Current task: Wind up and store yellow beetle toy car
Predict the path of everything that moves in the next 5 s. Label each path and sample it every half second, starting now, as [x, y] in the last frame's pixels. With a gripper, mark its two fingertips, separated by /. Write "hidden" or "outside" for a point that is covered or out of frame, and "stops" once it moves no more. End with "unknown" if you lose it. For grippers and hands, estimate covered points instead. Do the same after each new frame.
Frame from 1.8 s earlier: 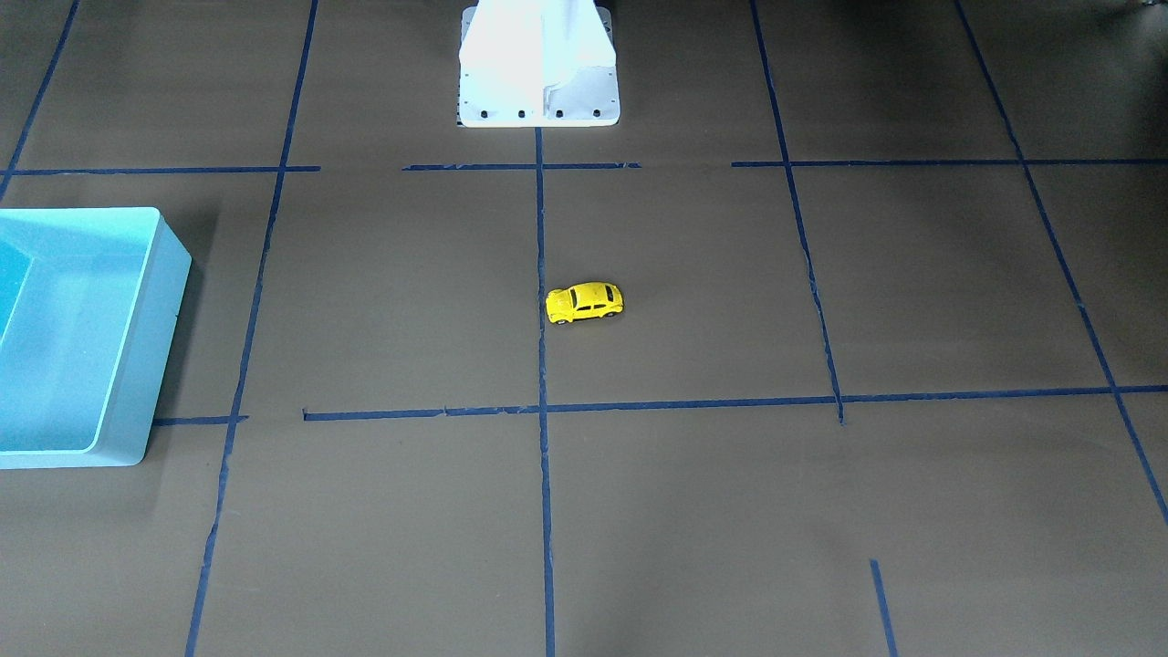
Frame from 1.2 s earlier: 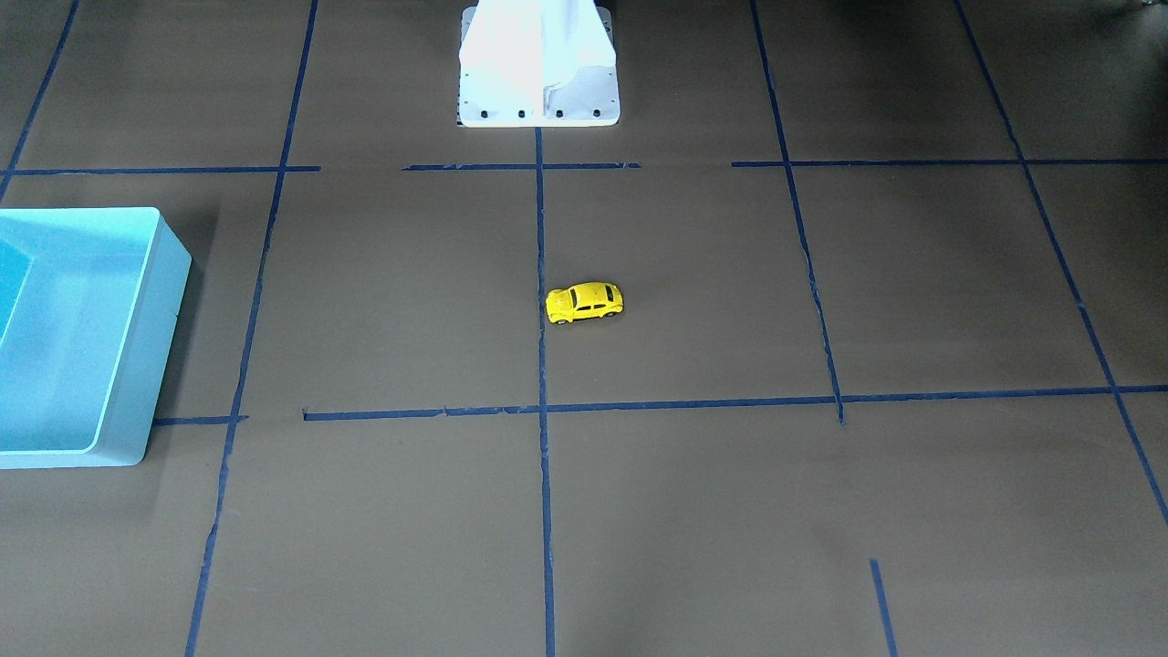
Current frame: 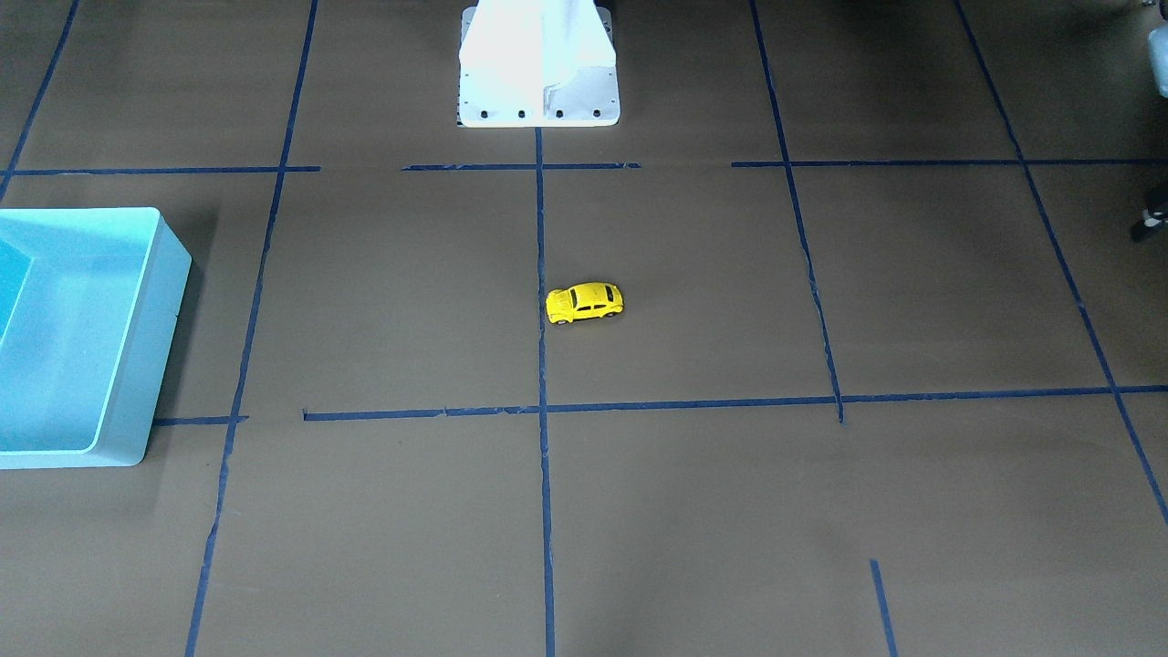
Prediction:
robot's left gripper: outside/[1134, 237] [911, 306]/[853, 253] [684, 291]/[651, 233] [606, 311]/[613, 250] [570, 313]/[569, 252] [562, 310]/[553, 252] [573, 325]/[562, 269] [564, 326]/[557, 273] [564, 327]/[557, 277] [563, 326]/[557, 282] [562, 328]/[557, 287]

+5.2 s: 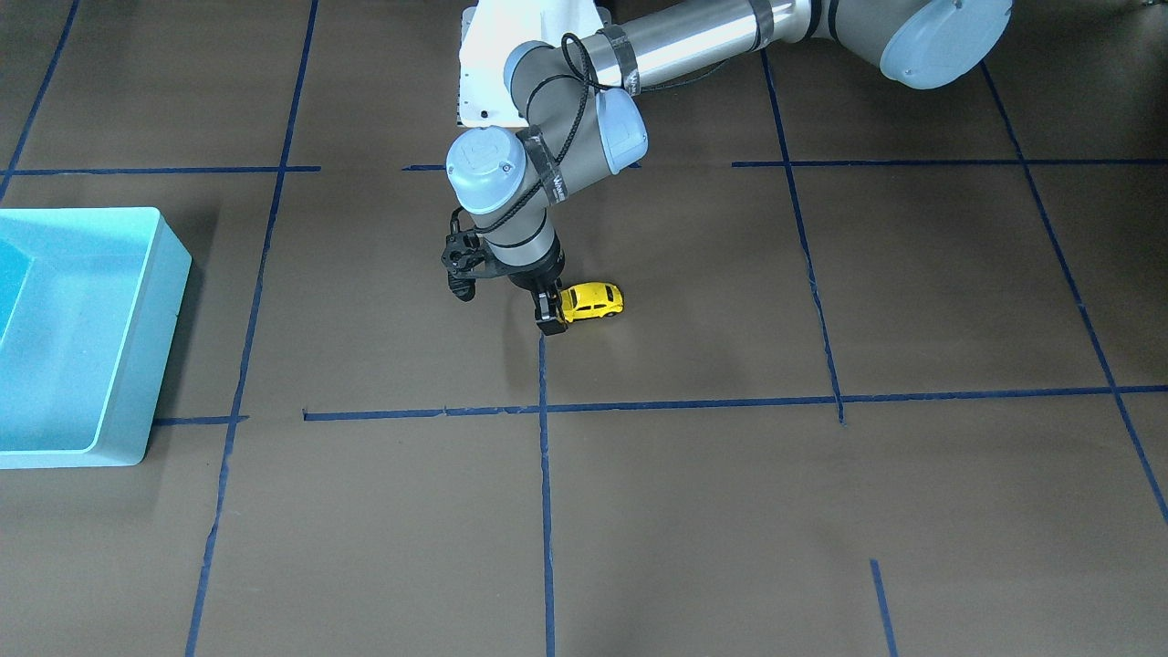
yellow beetle toy car: [584, 303] [580, 302] [562, 297] [537, 291] [521, 287] [525, 289] [536, 292] [562, 297] [585, 303] [607, 308] [558, 310]
robot's left gripper: [560, 329]/[555, 288] [557, 324]/[553, 295] [527, 311]/[524, 281] [497, 303]/[498, 274] [486, 296]/[491, 268] [490, 298]/[496, 270] [499, 302]/[504, 274] [528, 312]/[531, 284] [572, 318]/[573, 290] [634, 334]/[633, 301] [735, 346]/[726, 291]

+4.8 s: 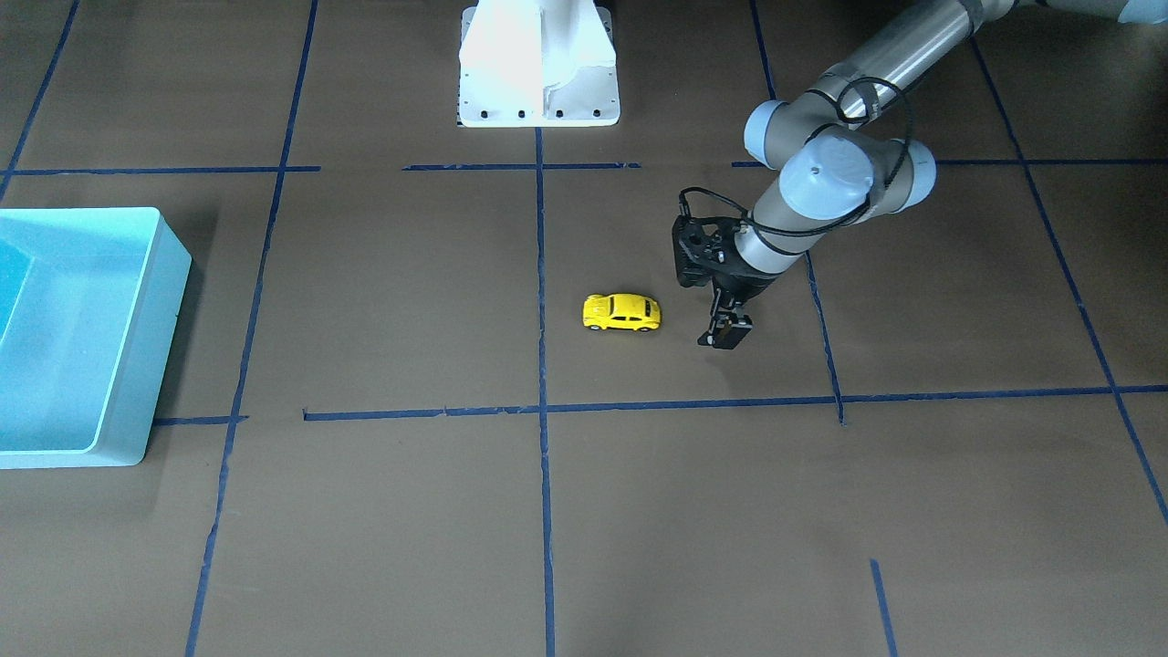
yellow beetle toy car: [622, 312] [430, 305] [237, 297] stops
robot's left gripper: [702, 343]/[696, 288] [790, 360]/[773, 302] [905, 381]/[873, 318] [1111, 371]/[1049, 311] outside outside outside outside outside outside outside
robot's right gripper: outside outside outside outside outside [86, 205]/outside [208, 203]/[150, 256] [235, 211]/[208, 271] [235, 238]/[223, 296] [229, 252]/[221, 308] [233, 255]/[227, 310]

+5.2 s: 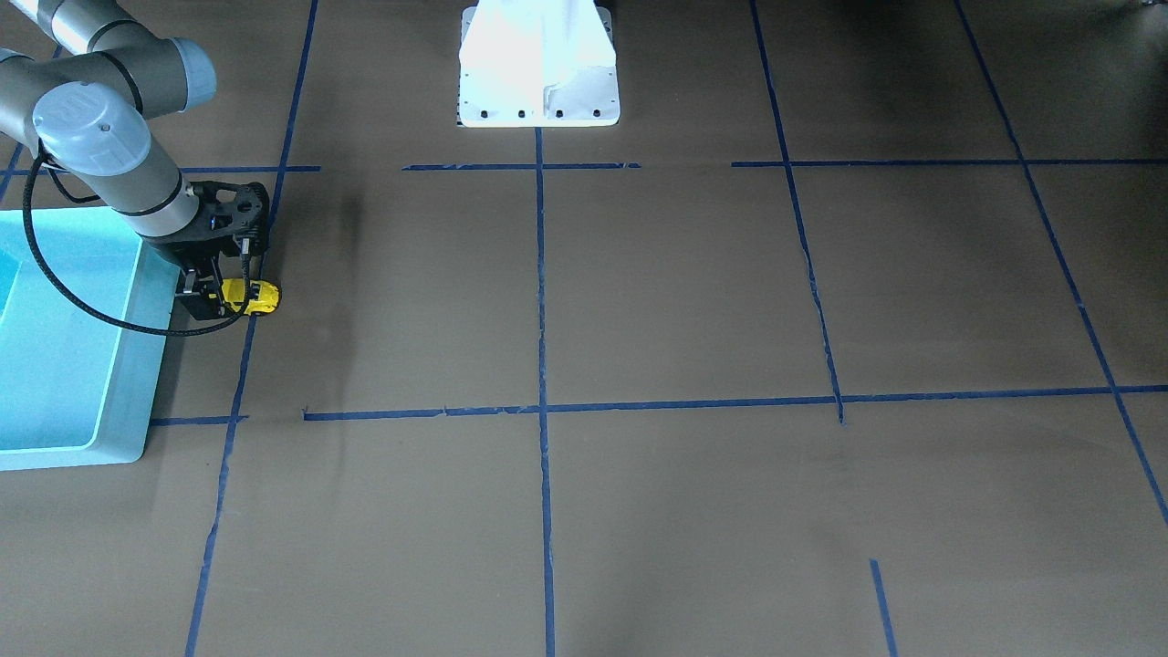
yellow beetle toy car: [237, 297] [237, 297] [240, 287] [245, 272] [181, 262] [82, 254] [24, 272] [39, 297] [54, 309] [70, 315] [80, 320]
robot's right gripper: [234, 256]/[227, 311] [234, 260]/[228, 314] [237, 268]/[233, 309] [246, 263]/[244, 290] [224, 216]/[217, 245] [85, 225]/[74, 257] [21, 252]/[8, 284] [34, 284]/[21, 314] [68, 290]/[59, 319] [77, 297]/[69, 326] [79, 303]/[71, 332]

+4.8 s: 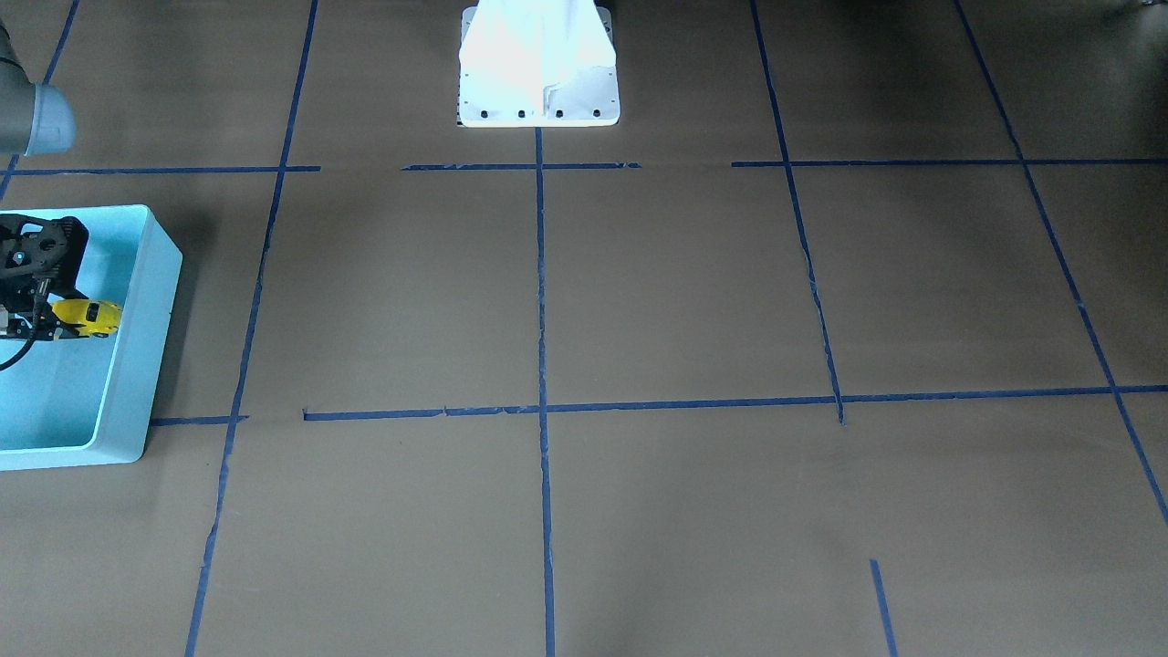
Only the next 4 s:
robot's right gripper: [79, 302]/[71, 331] [79, 301]/[69, 334] [69, 289]/[47, 349] outside outside outside outside outside outside

